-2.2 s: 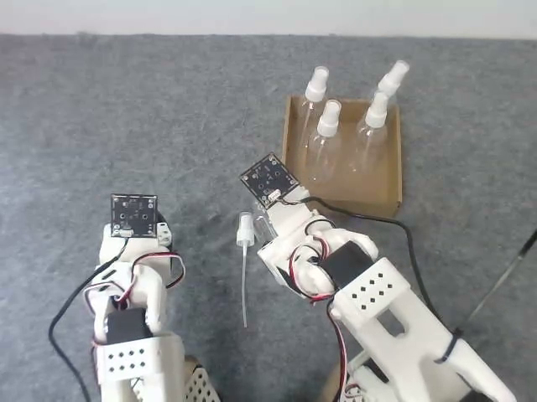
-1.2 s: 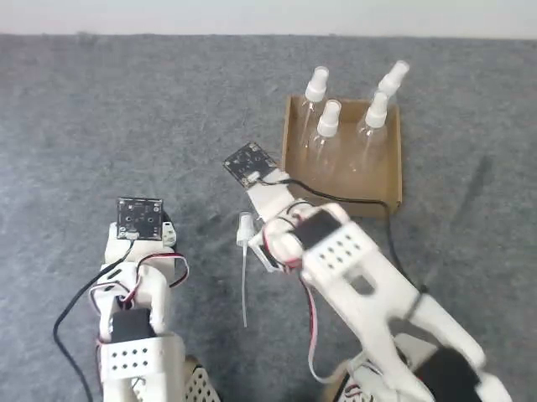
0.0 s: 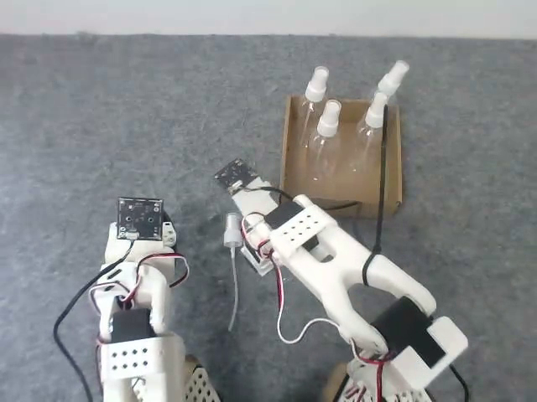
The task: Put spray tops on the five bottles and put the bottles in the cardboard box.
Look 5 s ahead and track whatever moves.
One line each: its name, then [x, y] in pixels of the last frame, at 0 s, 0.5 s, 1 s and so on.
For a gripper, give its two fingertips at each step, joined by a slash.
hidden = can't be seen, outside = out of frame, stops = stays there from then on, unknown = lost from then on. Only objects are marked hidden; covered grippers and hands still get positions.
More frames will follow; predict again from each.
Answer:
clear plastic bottle: hidden hidden [415, 222] [424, 232] [439, 249] [454, 266] [459, 273] [458, 273] [457, 273] [457, 273] hidden
white spray top with tube: [233, 250] [244, 249] [256, 247] [260, 247] [260, 247] [260, 247] [252, 248] [237, 249] [231, 249] [214, 245] [177, 241]
left gripper: [153, 211]/[161, 209] [152, 207]/[168, 206] [151, 203]/[174, 203] [167, 204]/[196, 206] [194, 209]/[226, 213] [221, 215]/[257, 219] [233, 219]/[264, 224] [236, 222]/[255, 227] [235, 222]/[250, 227] [216, 217]/[231, 221] [173, 213]/[189, 215]
right gripper: [246, 248]/[275, 228] [312, 242]/[343, 231] [379, 237]/[411, 233] [414, 244]/[446, 243] [428, 261]/[459, 257] [442, 277]/[473, 272] [447, 284]/[478, 277] [446, 284]/[477, 277] [446, 284]/[477, 277] [446, 284]/[477, 277] [451, 278]/[482, 272]

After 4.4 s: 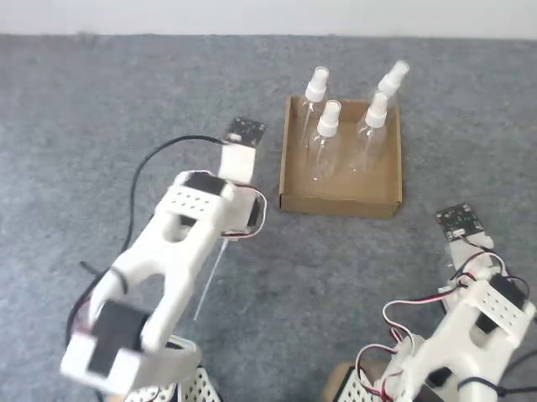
clear plastic bottle: [457, 273] hidden hidden hidden hidden hidden hidden [254, 224] [227, 242] [212, 251] [213, 250]
white spray top with tube: [224, 246] [176, 239] [180, 247] [180, 247] [180, 247] [180, 247] [174, 228] [134, 155] [138, 139] [147, 132] [164, 139]
left gripper: [227, 219]/[242, 223] [172, 211]/[188, 213] [176, 219]/[192, 221] [176, 219]/[192, 221] [176, 219]/[192, 221] [176, 219]/[192, 221] [169, 192]/[186, 193] [119, 121]/[145, 118] [118, 103]/[144, 98] [124, 95]/[149, 89] [142, 103]/[166, 96]
right gripper: [446, 284]/[477, 277] [448, 283]/[479, 276] [461, 262]/[493, 256] [463, 255]/[494, 251] [459, 264]/[491, 260] [456, 267]/[487, 262] [406, 207]/[442, 197] [237, 234]/[265, 205] [211, 256]/[238, 224] [196, 268]/[222, 234] [195, 265]/[220, 230]

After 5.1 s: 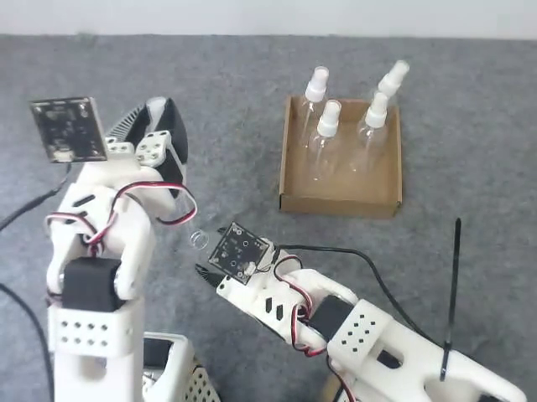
clear plastic bottle: [213, 250] [215, 247] [219, 241] [224, 235] [228, 228] [230, 217] [234, 214] [242, 209] [248, 203] [270, 178] [275, 172]
white spray top with tube: [167, 140] [180, 157] [204, 190] [214, 200] [218, 195] [222, 185] [227, 182] [236, 180] [244, 173] [267, 144] [273, 138]
left gripper: [146, 105]/[169, 98] [160, 124]/[184, 119] [188, 161]/[210, 159] [202, 173]/[223, 174] [194, 163]/[219, 163] [169, 135]/[205, 135] [180, 134]/[213, 136] [178, 146]/[210, 148] [169, 154]/[202, 156] [201, 186]/[243, 196] [207, 193]/[251, 204]
right gripper: [195, 265]/[220, 229] [198, 262]/[223, 226] [204, 258]/[231, 221] [208, 250]/[234, 214] [211, 234]/[236, 201] [210, 219]/[241, 191] [213, 214]/[246, 188] [221, 207]/[254, 184] [227, 200]/[261, 178] [248, 172]/[285, 154] [253, 166]/[290, 149]

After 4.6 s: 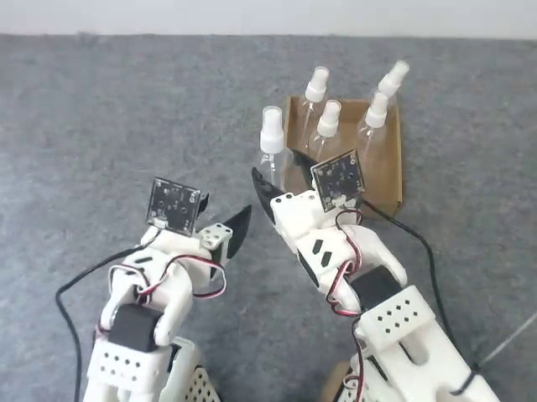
clear plastic bottle: [274, 173] [275, 172] [276, 172] [266, 169] [259, 178] [265, 193] [309, 180] [346, 159] [365, 144] [366, 153] [366, 161]
white spray top with tube: [272, 138] [273, 138] [274, 137] [261, 133] [253, 141] [262, 161] [313, 151] [355, 129] [376, 113] [373, 126] [374, 136]
left gripper: [208, 193]/[251, 204] [207, 193]/[251, 204] [206, 193]/[251, 204] [216, 196]/[266, 222] [221, 198]/[275, 231] [223, 199]/[278, 231] [222, 199]/[280, 228] [222, 199]/[279, 225] stops
right gripper: [253, 167]/[289, 149] [253, 166]/[290, 149] [254, 166]/[291, 148] [241, 165]/[281, 144] [233, 174]/[274, 150] [237, 189]/[279, 161] [280, 175]/[327, 152] [321, 149]/[369, 138] [346, 130]/[389, 128] [347, 142]/[388, 139] [347, 149]/[388, 147]

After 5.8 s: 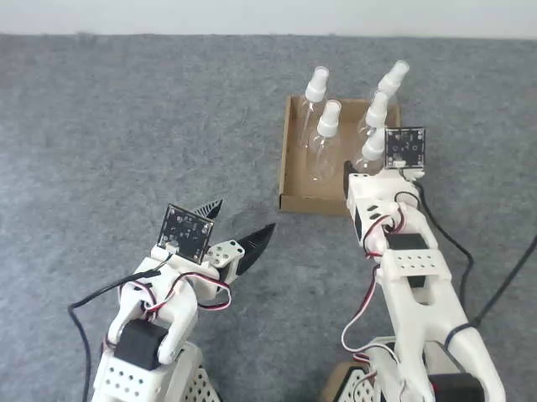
white spray top with tube: [374, 147] [373, 149] [373, 150] [368, 151] [366, 151] [366, 151] [369, 151] [371, 150] [368, 148] [368, 148] [369, 159]

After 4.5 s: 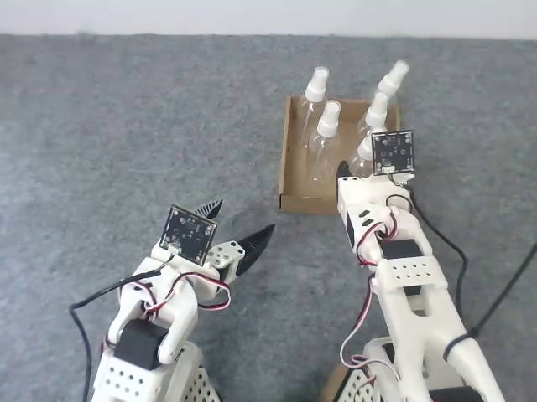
clear plastic bottle: [360, 172] [361, 181] [363, 182] stops
white spray top with tube: [368, 148] [369, 159] [372, 159] [376, 160] stops
left gripper: [222, 199]/[275, 224] [222, 199]/[275, 224] [222, 199]/[275, 224] [222, 199]/[275, 224] [188, 199]/[244, 215] [104, 199]/[166, 192] [66, 208]/[120, 193] [85, 223]/[115, 214] [122, 236]/[132, 233] [130, 252]/[140, 250] [132, 255]/[142, 253]
right gripper: [342, 160]/[383, 157] [345, 164]/[392, 160] [351, 155]/[399, 153] [356, 147]/[407, 146] [363, 155]/[412, 157] [372, 190]/[415, 192] [382, 213]/[417, 214] [386, 228]/[408, 229] [382, 242]/[394, 242] [378, 265]/[389, 265] [378, 270]/[388, 270]

